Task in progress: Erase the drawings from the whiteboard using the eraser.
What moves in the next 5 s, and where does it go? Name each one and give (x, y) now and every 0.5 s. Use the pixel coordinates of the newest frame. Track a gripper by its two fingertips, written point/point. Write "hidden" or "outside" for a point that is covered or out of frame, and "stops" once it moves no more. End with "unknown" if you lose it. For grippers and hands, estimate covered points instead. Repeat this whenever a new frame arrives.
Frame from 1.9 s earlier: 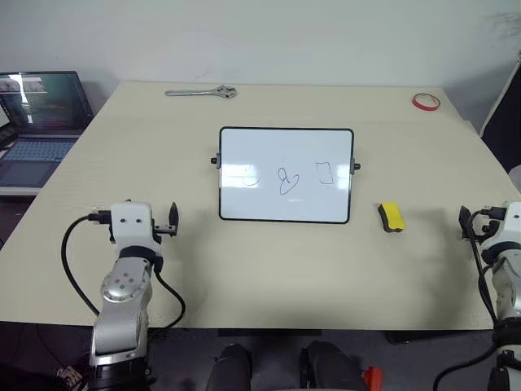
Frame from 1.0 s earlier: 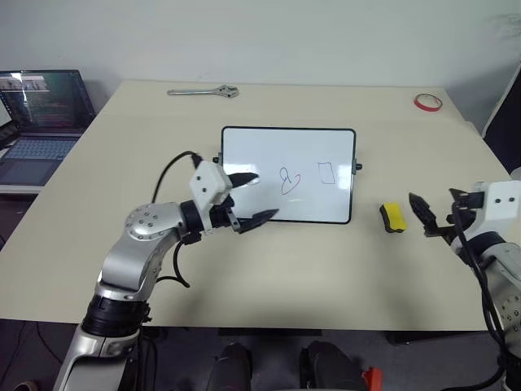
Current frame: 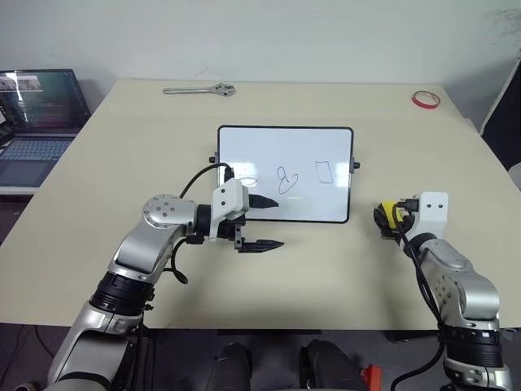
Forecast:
yellow and black eraser: (392, 217) (394, 215) (359, 192) (332, 162) (325, 173) (323, 178) (333, 172) (332, 156) (332, 194) (331, 199) (328, 194)
left gripper: (279, 205)/(285, 244) (270, 210)/(277, 247) (265, 200)/(278, 233) (265, 186)/(281, 217) (267, 184)/(282, 214) (267, 185)/(283, 215) (266, 188)/(282, 218) (269, 187)/(285, 218) (261, 196)/(277, 226) (258, 199)/(274, 228) (247, 200)/(265, 228)
right gripper: (374, 209)/(409, 204) (381, 206)/(403, 204) (341, 187)/(360, 181) (318, 159)/(336, 153) (314, 174)/(330, 166) (314, 182)/(328, 172) (324, 175)/(338, 165) (324, 160)/(337, 150) (324, 199)/(335, 187) (323, 204)/(334, 192) (317, 196)/(331, 187)

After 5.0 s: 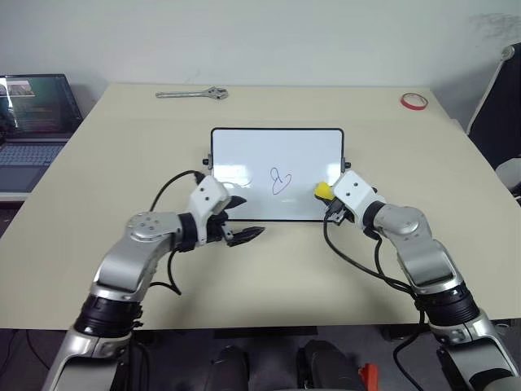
yellow and black eraser: (328, 194) (313, 182) (297, 169) (290, 167) (289, 185) (288, 186) (294, 188) (303, 202) (303, 196) (303, 190) (304, 194)
left gripper: (247, 200)/(265, 228) (236, 203)/(255, 230) (224, 206)/(245, 231) (219, 206)/(240, 231) (220, 207)/(242, 232) (223, 209)/(245, 234) (225, 208)/(247, 234) (227, 207)/(249, 233) (225, 209)/(247, 234) (223, 211)/(245, 236) (201, 210)/(225, 233)
right gripper: (317, 196)/(331, 187) (301, 184)/(316, 174) (285, 172)/(301, 161) (279, 170)/(293, 158) (282, 190)/(290, 176) (282, 192)/(289, 178) (290, 195)/(295, 180) (299, 210)/(304, 194) (297, 203)/(304, 188) (296, 196)/(305, 181) (290, 196)/(306, 186)

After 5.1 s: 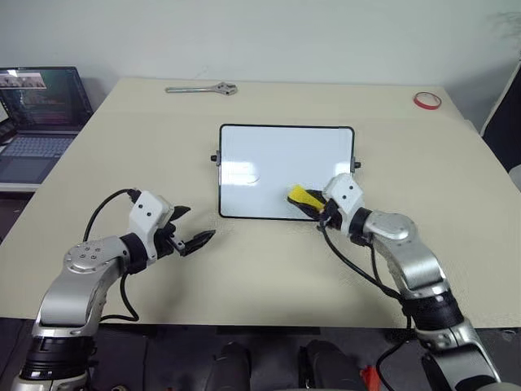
yellow and black eraser: (305, 199) (323, 229) (266, 186) (257, 189) (247, 193) (257, 192) (322, 184) (387, 175) (405, 197) (398, 206) (392, 215)
left gripper: (191, 209)/(216, 231) (179, 198)/(207, 217) (181, 195)/(209, 214) (183, 201)/(210, 220) (185, 206)/(211, 226) (195, 209)/(219, 230) (239, 205)/(257, 233) (284, 201)/(294, 236) (285, 200)/(297, 234) (257, 197)/(277, 225) (229, 194)/(256, 217)
right gripper: (287, 199)/(306, 190) (301, 229)/(321, 220) (252, 189)/(268, 177) (247, 194)/(258, 181) (242, 199)/(248, 184) (253, 198)/(258, 184) (313, 185)/(326, 176) (373, 171)/(394, 169) (391, 183)/(417, 181) (386, 180)/(418, 174) (380, 177)/(418, 168)

